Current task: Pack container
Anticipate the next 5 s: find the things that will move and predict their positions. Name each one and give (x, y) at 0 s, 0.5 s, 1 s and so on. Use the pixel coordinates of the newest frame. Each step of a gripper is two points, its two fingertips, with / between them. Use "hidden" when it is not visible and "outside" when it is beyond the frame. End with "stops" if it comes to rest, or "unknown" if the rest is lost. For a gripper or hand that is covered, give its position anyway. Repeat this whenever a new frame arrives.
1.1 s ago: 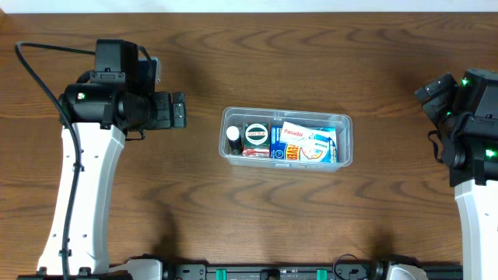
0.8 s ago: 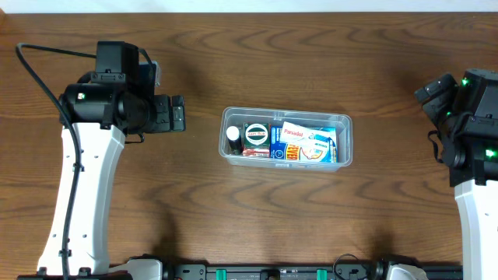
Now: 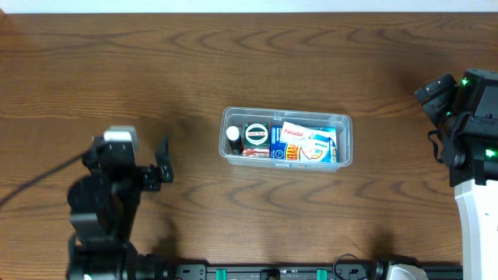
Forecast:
robot's left gripper: (116, 135)/(164, 137) (125, 149)/(171, 150) (131, 158)/(174, 159) stops
robot's right gripper: (434, 82)/(460, 118) (434, 82)/(460, 118) (434, 82)/(460, 118) (434, 82)/(460, 118) (434, 82)/(460, 118) (414, 88)/(444, 121) (383, 151)/(410, 173) (352, 165)/(391, 161) (357, 163)/(398, 158) stops

